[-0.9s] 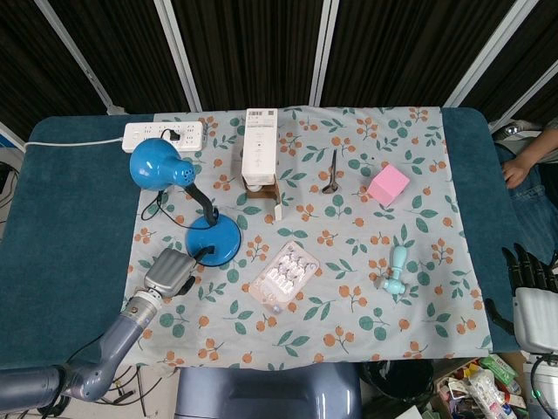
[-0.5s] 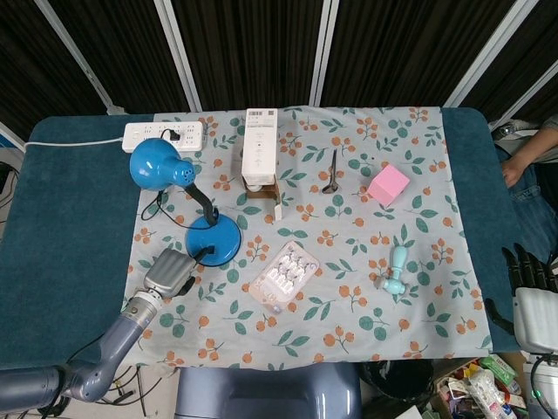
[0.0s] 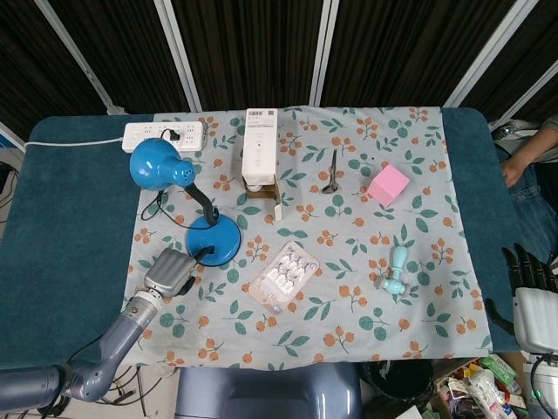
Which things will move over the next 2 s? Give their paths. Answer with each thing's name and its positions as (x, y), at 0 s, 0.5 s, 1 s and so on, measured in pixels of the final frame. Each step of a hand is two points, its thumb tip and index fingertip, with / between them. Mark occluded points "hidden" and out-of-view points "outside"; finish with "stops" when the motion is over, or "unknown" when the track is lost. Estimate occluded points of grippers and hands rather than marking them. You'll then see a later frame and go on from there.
left robot hand: (194, 278)/(212, 250) (194, 278)/(212, 250) (194, 279)/(211, 250) (194, 279)/(211, 243) (194, 278)/(212, 233)

